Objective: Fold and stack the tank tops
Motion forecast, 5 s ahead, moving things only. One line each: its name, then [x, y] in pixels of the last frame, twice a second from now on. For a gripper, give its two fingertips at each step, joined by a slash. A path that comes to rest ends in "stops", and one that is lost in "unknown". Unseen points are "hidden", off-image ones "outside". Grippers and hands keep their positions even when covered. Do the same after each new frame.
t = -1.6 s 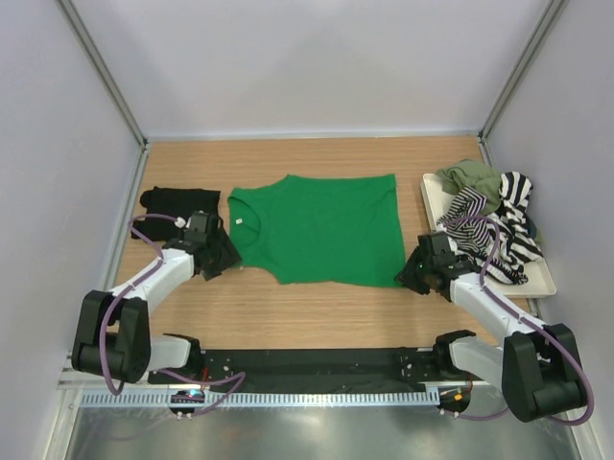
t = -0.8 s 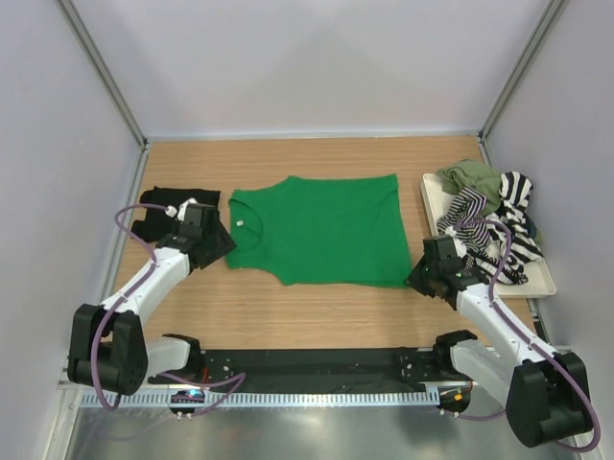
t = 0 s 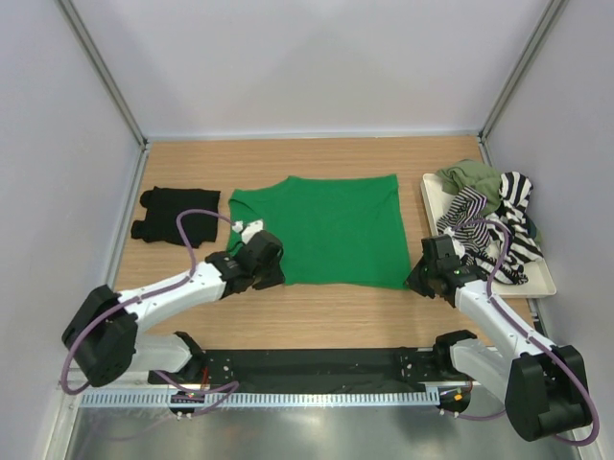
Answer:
robot's left gripper: [274, 279]/[283, 276] [282, 281]/[292, 278] [290, 275]/[291, 275] [288, 280]/[288, 280] [289, 273]/[289, 273] [288, 247]/[289, 247] [287, 234]/[287, 234] [289, 222]/[289, 222] [287, 216]/[290, 215] [260, 216]/[275, 212] [229, 251]/[244, 244]
robot's right gripper: [406, 283]/[408, 284] [406, 283]/[408, 284] [406, 283]/[407, 284] [409, 288]/[410, 288] [407, 265]/[408, 266] [401, 240]/[401, 240] [404, 225]/[404, 225] [405, 221]/[406, 221] [400, 212]/[407, 216] [407, 218]/[420, 226] [404, 253]/[416, 259]

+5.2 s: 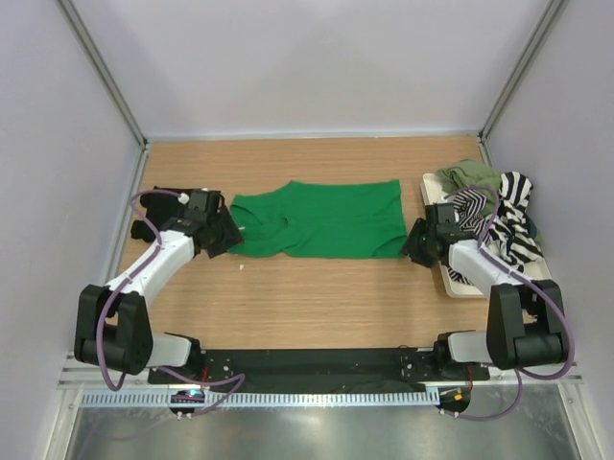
green tank top: [321, 221] [322, 221] [323, 222] [323, 224] [322, 233] [321, 238] stops
robot's left gripper: [227, 249]/[242, 241] [224, 250]/[237, 239] [232, 255]/[240, 248] [228, 243]/[228, 242] [223, 260]/[227, 258] [210, 262]/[224, 251] [246, 200]/[269, 186] [277, 186]/[299, 177] [293, 192]/[309, 187] [286, 196]/[301, 192] [295, 195]/[295, 195]
robot's right gripper: [401, 252]/[413, 259] [410, 255]/[410, 255] [412, 253]/[412, 253] [419, 254]/[419, 254] [416, 270]/[419, 272] [411, 253]/[420, 259] [398, 198]/[411, 205] [396, 189]/[407, 194] [398, 194]/[403, 196] [398, 195]/[399, 195] [397, 195]/[397, 195]

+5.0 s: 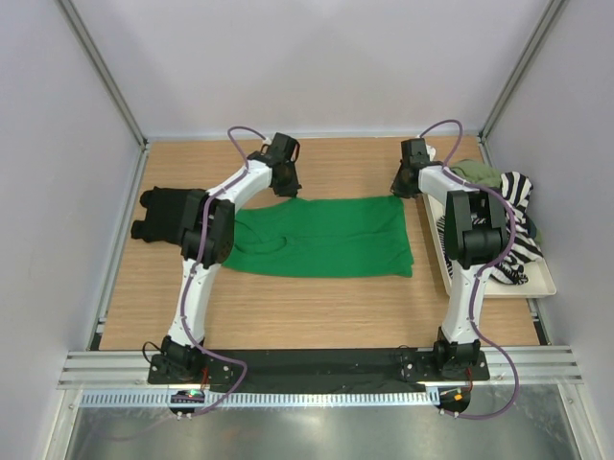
green tank top: [320, 238] [319, 239] [319, 240] [319, 240] [319, 240] [319, 241] [319, 241] [319, 245] [319, 250] stops
robot's left gripper: [295, 195]/[295, 195] [289, 197]/[289, 197] [287, 207]/[288, 207] [289, 192]/[303, 190] [289, 201]/[301, 200] [297, 200]/[297, 200] [290, 203]/[290, 203] [289, 216]/[289, 216] [287, 230]/[287, 230] [282, 259]/[283, 258] [266, 258]/[282, 254]
robot's right gripper: [397, 195]/[397, 195] [401, 195]/[402, 195] [405, 203]/[406, 203] [406, 204]/[406, 204] [405, 205]/[405, 205] [404, 202]/[405, 202] [404, 199]/[404, 199] [405, 214]/[405, 214] [409, 229]/[409, 229] [408, 255]/[410, 257] [408, 246]/[417, 251]

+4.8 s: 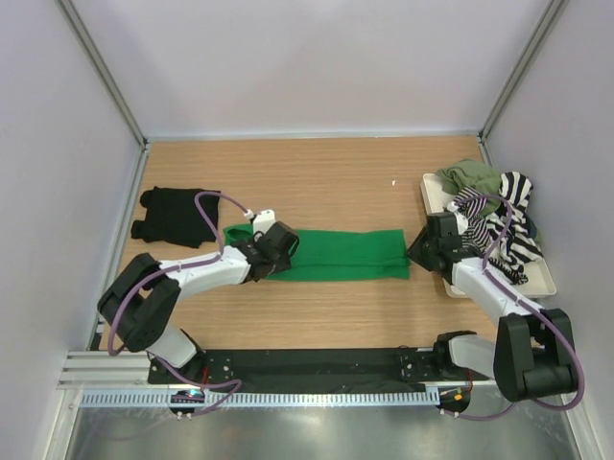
green tank top: [318, 254] [318, 251] [318, 248] [319, 244] [323, 249] [327, 253] [331, 257] [333, 258] [335, 260] [335, 263] [335, 266]
robot's left gripper: [269, 263]/[283, 260] [259, 258]/[276, 252] [243, 274]/[258, 263] [261, 227]/[273, 219] [315, 206]/[336, 200] [274, 197]/[300, 190] [266, 293]/[294, 291] [285, 327]/[312, 327] [305, 332]/[322, 329] [303, 332]/[315, 330] [316, 338]/[316, 338]
robot's right gripper: [408, 252]/[416, 257] [398, 241]/[412, 248] [397, 251]/[408, 257] [381, 266]/[391, 268] [326, 316]/[339, 314] [332, 300]/[349, 299] [343, 324]/[358, 324] [352, 332]/[355, 333] [356, 334]/[360, 334] [360, 335]/[363, 335] [364, 335]/[364, 335]

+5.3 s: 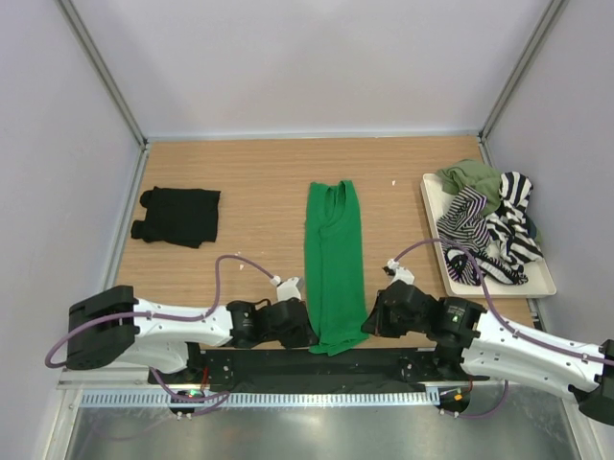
green tank top: [335, 268] [333, 248] [336, 234] [335, 231] [335, 230] [335, 230] [335, 230] [335, 230] [335, 231] [330, 214] [326, 270]
robot's left gripper: [317, 340]/[318, 339] [312, 300]/[312, 300] [312, 250]/[313, 250] [312, 239]/[312, 239] [310, 239]/[315, 237] [292, 225]/[312, 217] [296, 275]/[314, 271] [306, 280]/[318, 276] [314, 278]/[315, 278] [316, 236]/[316, 236] [301, 316]/[302, 316]
robot's right gripper: [364, 328]/[364, 328] [362, 288]/[362, 288] [362, 240]/[362, 240] [359, 230]/[360, 230] [352, 228]/[364, 229] [359, 217]/[377, 220] [358, 268]/[374, 270] [356, 276]/[364, 277] [358, 279]/[358, 279] [353, 231]/[353, 231] [360, 294]/[371, 296]

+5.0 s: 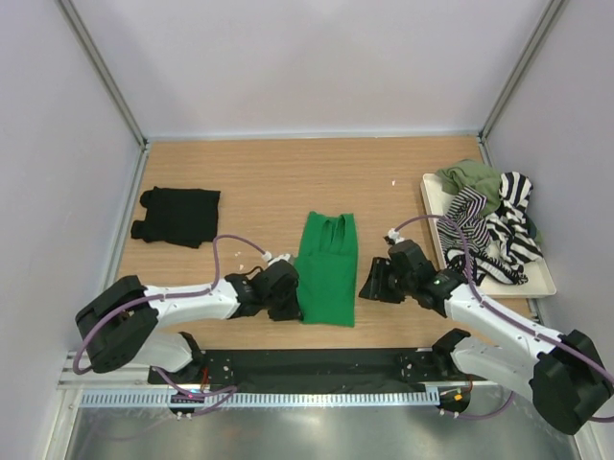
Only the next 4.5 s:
robot's left gripper: [301, 316]/[302, 316] [286, 307]/[302, 305] [288, 268]/[301, 265] [294, 264]/[304, 262] [301, 253]/[301, 253] [301, 264]/[302, 264] [287, 269]/[305, 265] [294, 261]/[308, 259] [303, 256]/[307, 256] [294, 255]/[308, 252]
robot's right gripper: [360, 294]/[371, 296] [355, 272]/[367, 273] [346, 265]/[356, 265] [344, 257]/[346, 257] [344, 253]/[345, 253] [352, 265]/[356, 265] [349, 266]/[364, 267] [356, 259]/[356, 259] stops

